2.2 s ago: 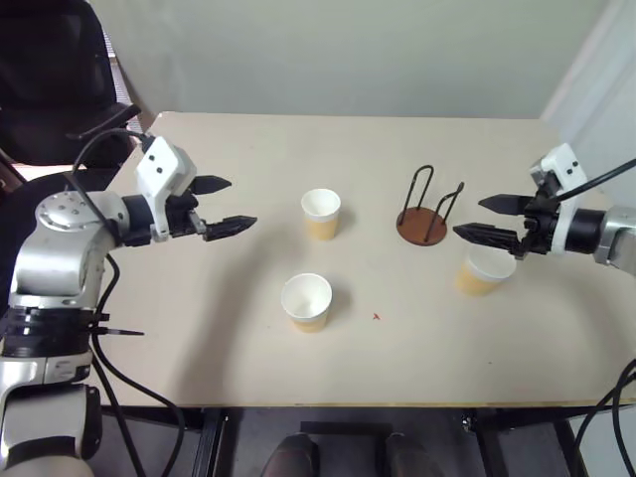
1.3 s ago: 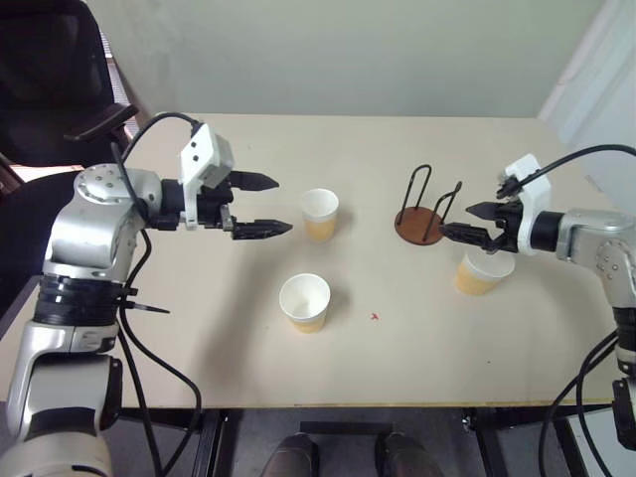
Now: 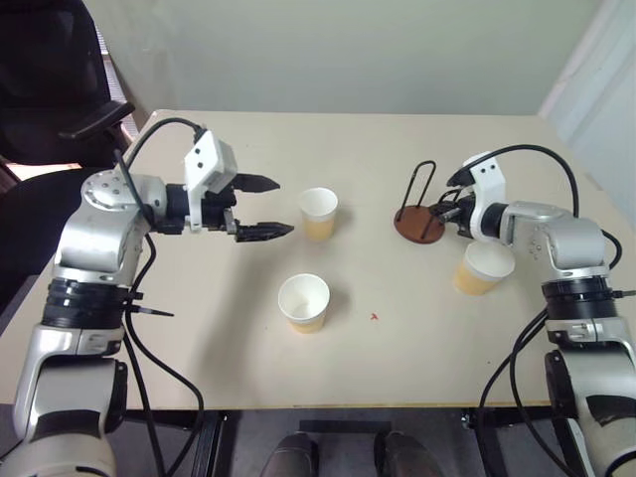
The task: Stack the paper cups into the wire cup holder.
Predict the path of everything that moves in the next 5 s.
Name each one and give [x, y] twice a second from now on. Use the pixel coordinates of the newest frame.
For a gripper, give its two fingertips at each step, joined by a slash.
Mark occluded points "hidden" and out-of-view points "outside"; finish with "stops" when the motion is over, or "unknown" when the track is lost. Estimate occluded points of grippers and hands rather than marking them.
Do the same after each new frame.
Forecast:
wire cup holder with wooden base: [425, 211] [401, 258] [383, 296] stops
yellow and white paper cup: [305, 301] [305, 301] [305, 301] [305, 301] [305, 301] [305, 301] [305, 298] [327, 263] [351, 253] [367, 270] [383, 287]
left gripper: [280, 186]/[294, 229] [285, 214]/[286, 261] [292, 233]/[283, 284] [291, 249]/[279, 301] [295, 271]/[276, 322] [308, 285]/[288, 325] [304, 305]/[295, 323] [318, 273]/[319, 285] [348, 248]/[345, 265] [379, 246]/[365, 269] [409, 245]/[385, 273]
right gripper: [429, 208]/[435, 219] [413, 252]/[415, 260] [401, 287]/[401, 302] [418, 293]/[417, 318] [439, 286]/[437, 312] [442, 262]/[440, 289] [453, 245]/[451, 286] [460, 241]/[460, 300] [466, 242]/[465, 304] [474, 245]/[468, 306] [482, 248]/[471, 308]

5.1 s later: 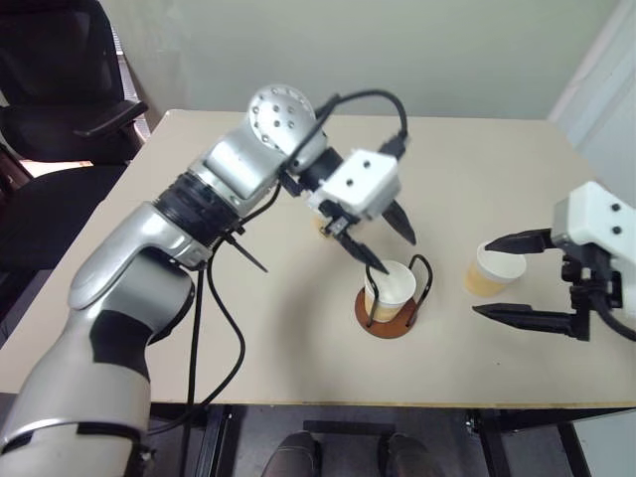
yellow and white paper cup: [495, 268] [495, 268] [493, 267] [491, 260] [449, 238] [410, 243] [399, 261] [395, 271] [391, 281] stops
left gripper: [415, 244]/[389, 273] [350, 214]/[338, 245] [316, 214]/[312, 244] [311, 221]/[308, 251] [310, 228]/[306, 259] [312, 231]/[307, 261] [314, 227]/[309, 258] [320, 220]/[313, 249] [326, 212]/[316, 240] [328, 208]/[320, 233] [329, 209]/[323, 232]
right gripper: [484, 248]/[472, 308] [487, 245]/[477, 293] [489, 258]/[481, 285] [493, 265]/[485, 277] [461, 243]/[451, 260] [424, 248]/[417, 267] [415, 248]/[409, 269] [424, 213]/[417, 246] [434, 179]/[424, 224] [442, 168]/[432, 217] [449, 172]/[440, 221]

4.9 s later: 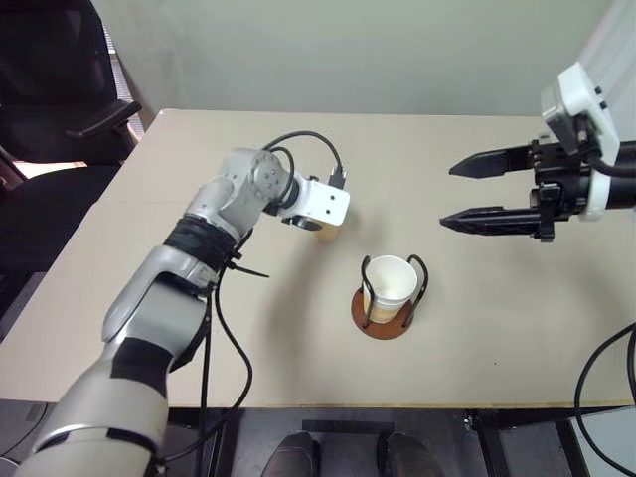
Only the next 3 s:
yellow and white paper cup: [322, 214] hidden hidden [363, 183] [395, 208] [395, 247] [396, 270]
left gripper: [329, 207]/[323, 229] [327, 214]/[322, 228] [332, 205]/[330, 214] [358, 194]/[360, 212] [387, 212]/[387, 236] [387, 248]/[386, 270] [388, 269]/[385, 291]
right gripper: [448, 172]/[439, 221] [456, 179]/[448, 228] [468, 198]/[464, 249] [492, 215]/[493, 273] [520, 213]/[518, 278] [526, 220]/[521, 284] [530, 224]/[524, 287]

